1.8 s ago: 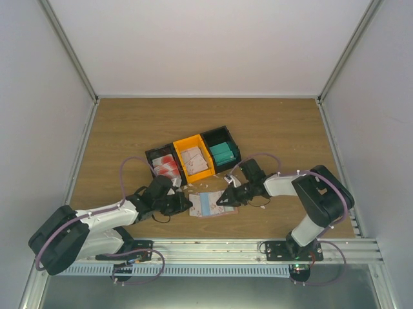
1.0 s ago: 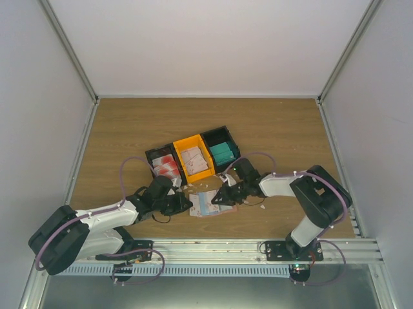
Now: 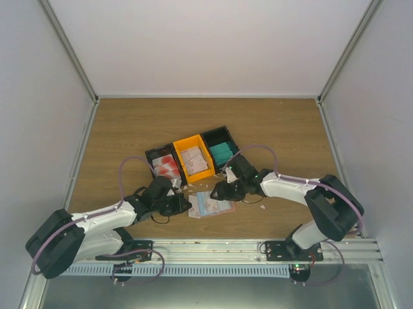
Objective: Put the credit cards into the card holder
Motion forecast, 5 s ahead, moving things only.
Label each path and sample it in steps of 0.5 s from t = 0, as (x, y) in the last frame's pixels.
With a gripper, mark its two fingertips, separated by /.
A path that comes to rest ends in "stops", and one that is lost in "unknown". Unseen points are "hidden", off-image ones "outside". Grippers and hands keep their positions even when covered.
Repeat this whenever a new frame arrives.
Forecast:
robot's right gripper: (211, 197)/(221, 197) (213, 199)/(217, 199) (211, 200)/(212, 200) (209, 200)/(211, 200) (211, 201)/(211, 201) (210, 200)/(213, 200) (215, 205)/(215, 205) stops

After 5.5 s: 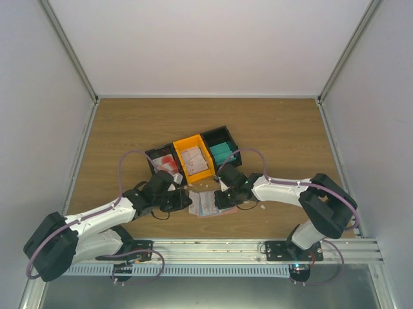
pink card holder with clear sleeves: (216, 203) (216, 203) (216, 203) (216, 203) (216, 202) (216, 202) (215, 202) (212, 202) (209, 202) stops
white patterned credit card: (208, 203) (208, 203) (211, 200) (224, 200) (224, 200) (223, 200) (223, 200) (220, 200) stops
white patterned credit card: (194, 203) (197, 204) (204, 205) (215, 204) (211, 202) (208, 199) (209, 200) (209, 201) (204, 202) (206, 202) (209, 202)
robot's left gripper: (191, 202)/(191, 202) (194, 203)/(194, 203) (201, 204)/(201, 204) (212, 202)/(212, 202) (203, 194)/(203, 194) (203, 199)/(203, 199) (206, 199)/(206, 199) (204, 202)/(204, 201) (199, 201)/(199, 201) (201, 202)/(202, 202) (205, 201)/(205, 201)
robot's right gripper: (216, 204)/(217, 204) (215, 204)/(216, 204) (220, 195)/(224, 195) (230, 189)/(236, 189) (224, 197)/(230, 196) (231, 207)/(237, 205) (231, 208)/(237, 208) (228, 208)/(233, 208) stops

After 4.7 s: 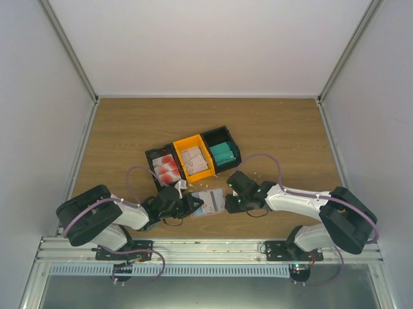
white patterned credit card: (206, 202) (210, 201) (213, 201) (216, 200) stops
robot's left gripper: (203, 202)/(203, 202) (206, 201)/(206, 201) (209, 200)/(209, 200) (213, 200)/(213, 200) (209, 203)/(217, 200) (198, 183)/(215, 183) (212, 153)/(232, 162) (226, 150)/(239, 159) (226, 152)/(235, 159) (227, 159)/(232, 163) (229, 159)/(229, 160)
robot's right gripper: (226, 207)/(230, 207) (226, 207)/(230, 207) (225, 207)/(228, 206) (226, 207)/(228, 206) (231, 202)/(236, 202) (233, 183)/(241, 183) (242, 163)/(251, 165) (253, 170)/(261, 173) (251, 173)/(259, 176) stops

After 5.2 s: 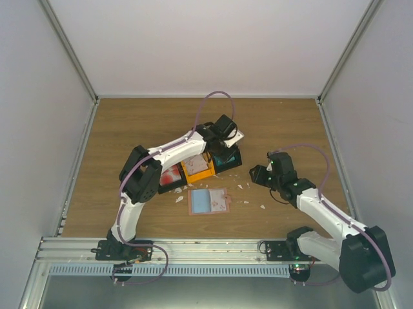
pink card holder with clear sleeves: (209, 201) (209, 201) (209, 201) (209, 201) (209, 201) (209, 201) (213, 201) (218, 201) stops
white patterned credit card: (217, 200) (217, 200) (217, 200) (217, 200) (217, 200) (217, 200) (221, 200) (228, 200) stops
teal credit card: hidden (223, 128) (224, 138) (224, 142) (224, 158) (221, 189) (219, 200) (222, 199) (226, 199) stops
robot's left gripper: (229, 155)/(229, 155) (222, 124)/(222, 124) (218, 132)/(218, 132) (221, 136)/(221, 136) (205, 148)/(212, 146) (182, 200)/(192, 198) (188, 203)/(196, 202) (199, 204)/(203, 203) stops
robot's right gripper: (250, 171)/(259, 174) (236, 153)/(242, 154) (231, 140)/(232, 141) (230, 140)/(230, 141) (228, 150)/(228, 150) (224, 192)/(224, 192) (221, 197)/(221, 197) (223, 196)/(223, 196) (229, 193)/(229, 193) (228, 199)/(228, 199) (226, 199)/(227, 199)

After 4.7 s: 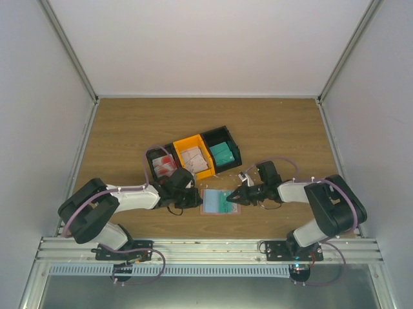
teal credit card: (225, 201) (224, 201) (221, 201) (218, 201) stops
robot's left gripper: (200, 202)/(202, 202) (201, 202)/(203, 201) (201, 202)/(204, 201) (202, 202)/(204, 201) (202, 202)/(204, 201) (202, 203)/(204, 202) (202, 203)/(205, 203) (198, 203)/(201, 202) (206, 199)/(211, 199) (209, 205)/(212, 205) (210, 204)/(213, 203)
robot's right gripper: (227, 199)/(227, 199) (226, 199)/(226, 199) (224, 198)/(224, 198) (221, 198)/(221, 198) (217, 197)/(220, 198) (221, 193)/(227, 196) (219, 194)/(225, 196) (226, 192)/(232, 193) (224, 200)/(229, 200) stops

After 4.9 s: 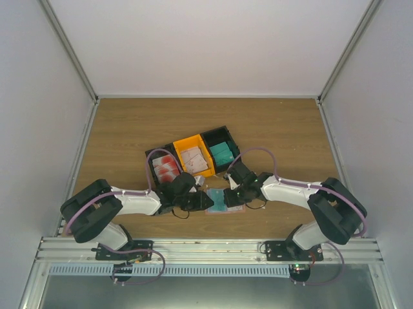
teal credit card: (218, 200) (219, 200) (224, 196) (229, 197) (234, 200) stops
black bin of teal cards: (221, 149) (221, 149) (221, 149) (221, 149) (221, 149) (221, 149) (221, 149) (222, 146) (223, 140) stops
robot's left gripper: (210, 204)/(213, 203) (214, 203)/(217, 203) (221, 202)/(226, 202) (230, 199)/(237, 200) (216, 184)/(230, 186) (174, 165)/(187, 164) (172, 168)/(178, 169) (177, 171)/(184, 172) (176, 168)/(184, 170) (174, 171)/(181, 174) (172, 170)/(182, 174)
robot's right gripper: (225, 202)/(226, 202) (225, 202)/(226, 202) (227, 193)/(230, 193) (243, 182)/(249, 182) (244, 181)/(252, 181) (224, 178)/(230, 178) (215, 175)/(221, 175) (223, 167)/(230, 167) (226, 164)/(231, 164) (204, 177)/(210, 176) (195, 181)/(201, 181)

